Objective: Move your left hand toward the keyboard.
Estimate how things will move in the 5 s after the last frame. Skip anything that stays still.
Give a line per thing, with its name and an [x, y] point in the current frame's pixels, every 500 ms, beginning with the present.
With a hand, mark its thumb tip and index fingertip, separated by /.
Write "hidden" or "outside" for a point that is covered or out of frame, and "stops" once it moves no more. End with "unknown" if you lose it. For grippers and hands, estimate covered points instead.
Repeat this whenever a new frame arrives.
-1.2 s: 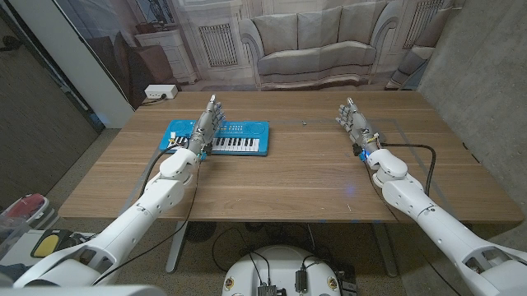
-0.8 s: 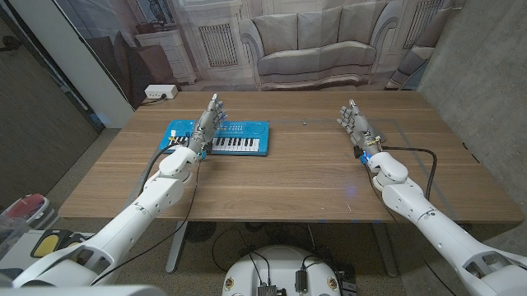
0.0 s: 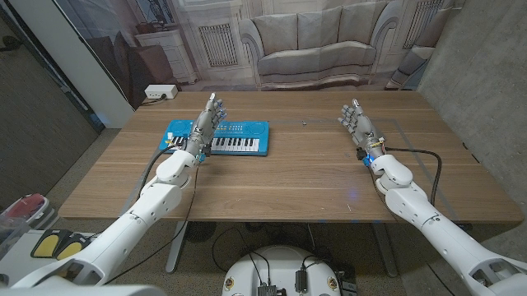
left robot hand: [213, 93]/[221, 100] [210, 91]/[218, 98] [207, 89]/[215, 96] [204, 87]/[210, 92] [201, 85]/[204, 89] [201, 86]/[199, 85] [200, 89]/[196, 85] [200, 90]/[194, 85] [202, 91]/[193, 83] [205, 93]/[191, 82] [208, 96]/[191, 83]
right robot hand: [355, 99]/[344, 106] [357, 98]/[346, 105] [360, 97]/[348, 104] [361, 96]/[349, 103] [361, 95]/[349, 101] [360, 90]/[347, 95] stops

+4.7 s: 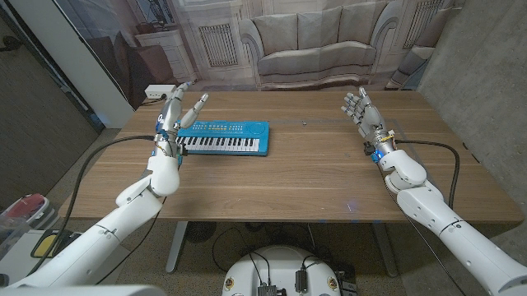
left robot hand: [207, 95]/[190, 83] [210, 96]/[191, 83] [212, 98]/[190, 83] [213, 100]/[192, 83] [214, 102]/[194, 84] [215, 104]/[195, 87] [215, 106]/[197, 90] [217, 108]/[199, 94] [220, 112]/[201, 99] [221, 116]/[204, 103] [224, 119]/[207, 107]

